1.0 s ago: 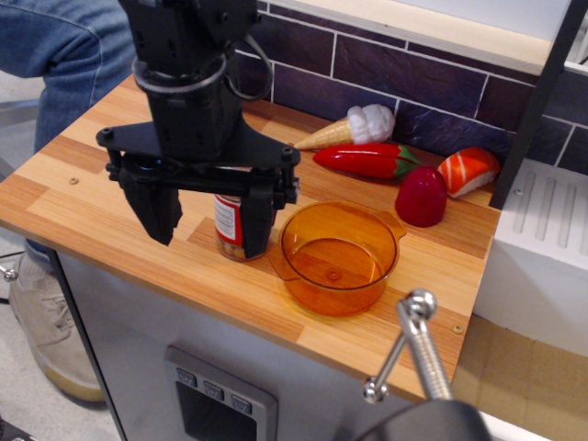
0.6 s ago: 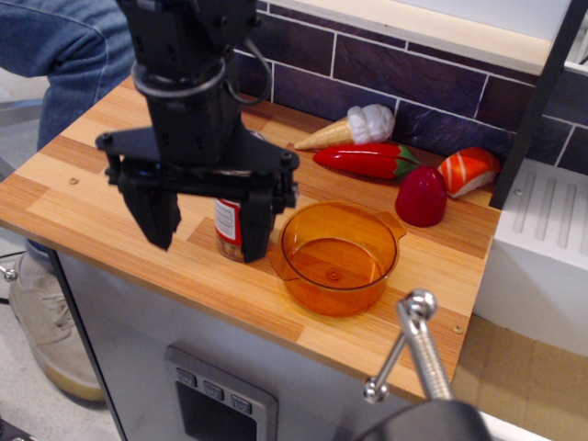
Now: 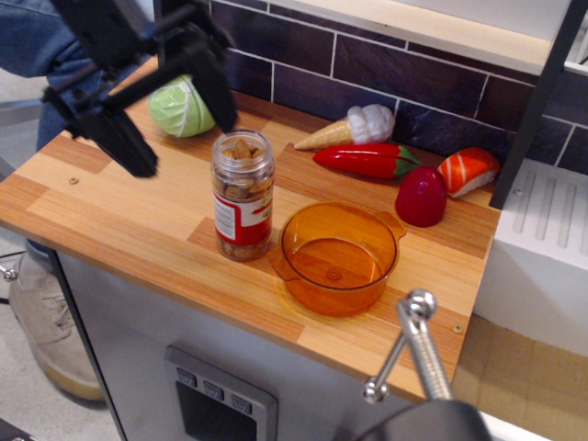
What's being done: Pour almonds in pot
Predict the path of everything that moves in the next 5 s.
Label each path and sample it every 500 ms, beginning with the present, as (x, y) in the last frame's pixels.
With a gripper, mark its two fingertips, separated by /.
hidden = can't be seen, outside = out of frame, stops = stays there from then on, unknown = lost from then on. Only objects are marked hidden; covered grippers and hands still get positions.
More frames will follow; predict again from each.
clear almond jar with red label: (243, 198) (243, 198) (243, 198) (250, 202) (257, 206) (268, 177) (291, 131) (311, 127) (331, 112) (341, 150) (350, 165)
brown almonds: (243, 200) (243, 200) (243, 200) (250, 204) (257, 209) (268, 180) (291, 132) (312, 129) (334, 117) (344, 163) (354, 184)
black two-finger gripper: (147, 175)/(229, 128) (132, 145)/(192, 96) (151, 194)/(195, 155) (189, 218)/(231, 179) (227, 242)/(267, 202) (237, 214)/(277, 175) (254, 162)/(298, 124) (271, 148)/(322, 107) (291, 124)/(352, 86) (301, 153)/(366, 119) (308, 162)/(376, 132)

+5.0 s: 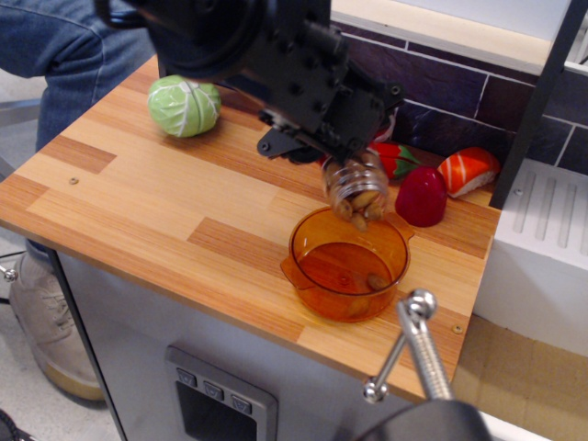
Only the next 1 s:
clear almond jar with red label: (350, 165) (355, 158) (359, 150)
brown almonds: (354, 184) (357, 194) (361, 204)
black two-finger gripper: (308, 162)/(376, 132) (316, 153)/(381, 123) (323, 145)/(387, 114)

